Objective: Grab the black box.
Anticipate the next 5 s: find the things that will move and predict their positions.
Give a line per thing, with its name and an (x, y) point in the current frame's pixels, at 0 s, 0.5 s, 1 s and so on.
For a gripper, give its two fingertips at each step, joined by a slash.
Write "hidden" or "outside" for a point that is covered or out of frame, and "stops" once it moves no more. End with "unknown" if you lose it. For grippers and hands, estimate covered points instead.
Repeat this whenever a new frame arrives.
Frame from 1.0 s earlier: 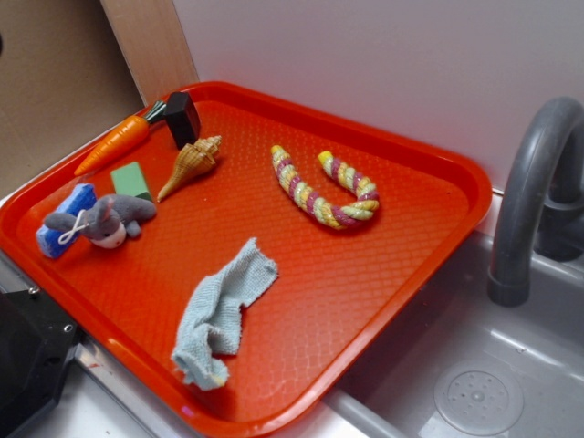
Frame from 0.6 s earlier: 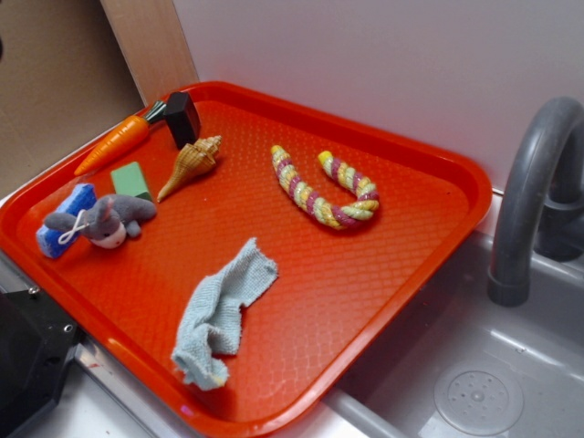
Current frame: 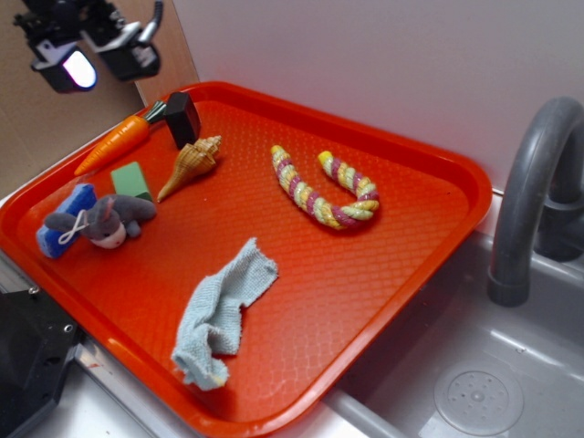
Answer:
black box: (182, 120) (182, 120) (179, 113) (181, 109) (182, 107) (182, 107) (191, 101) stops
orange toy carrot: (120, 140) (120, 140) (119, 140) (124, 137) (133, 134) (132, 133) (134, 132) (141, 129) (141, 129) (142, 129) (150, 128)
robot's right gripper: (82, 85)/(132, 76) (122, 114)/(175, 96) (139, 125)/(184, 116) (162, 131)/(179, 128) (154, 91)/(180, 87) (143, 90)/(186, 89) (154, 97)/(193, 96) (159, 105)/(200, 110) (171, 106)/(211, 113) (200, 109)/(239, 116) (214, 117)/(248, 125)

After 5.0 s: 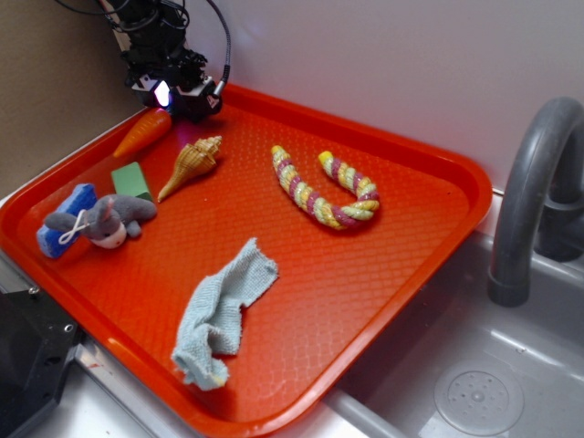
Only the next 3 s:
black box: (190, 100) (217, 120) (244, 125) (244, 125) (244, 125) (200, 76) (157, 26)
orange toy carrot: (150, 128) (147, 149) (152, 148) (153, 130) (153, 123) (151, 122) (148, 121)
robot's right gripper: (214, 117)/(248, 125) (241, 127)/(268, 140) (243, 104)/(263, 116) (237, 89)/(285, 94) (268, 135)/(316, 134) (269, 132)/(300, 133) (198, 29)/(224, 32)

